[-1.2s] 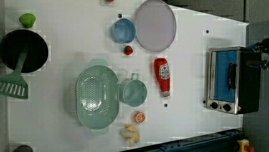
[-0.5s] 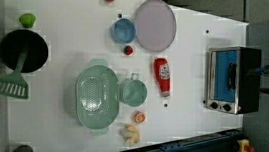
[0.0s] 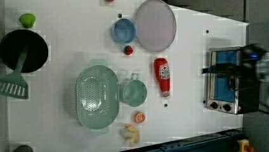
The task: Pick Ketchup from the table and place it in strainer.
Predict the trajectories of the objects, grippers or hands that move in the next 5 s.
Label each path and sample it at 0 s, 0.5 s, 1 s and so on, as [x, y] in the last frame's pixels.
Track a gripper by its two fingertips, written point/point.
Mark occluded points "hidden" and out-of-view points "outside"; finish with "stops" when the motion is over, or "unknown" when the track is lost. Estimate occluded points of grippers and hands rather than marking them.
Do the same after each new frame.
red ketchup bottle: [162, 76] [162, 76] [162, 76] [162, 76] [163, 75] [181, 70] [199, 63] [169, 73] [111, 97] [101, 94] [97, 96]
black robot gripper: [202, 71]/[209, 70] [178, 78]/[186, 78] [168, 77]/[177, 77] [160, 79]/[169, 79] [156, 80]/[166, 79] [173, 76]/[184, 76] [188, 71]/[200, 72] [156, 81]/[170, 82] [100, 103]/[113, 103] [93, 100]/[105, 100] [109, 81]/[121, 82]

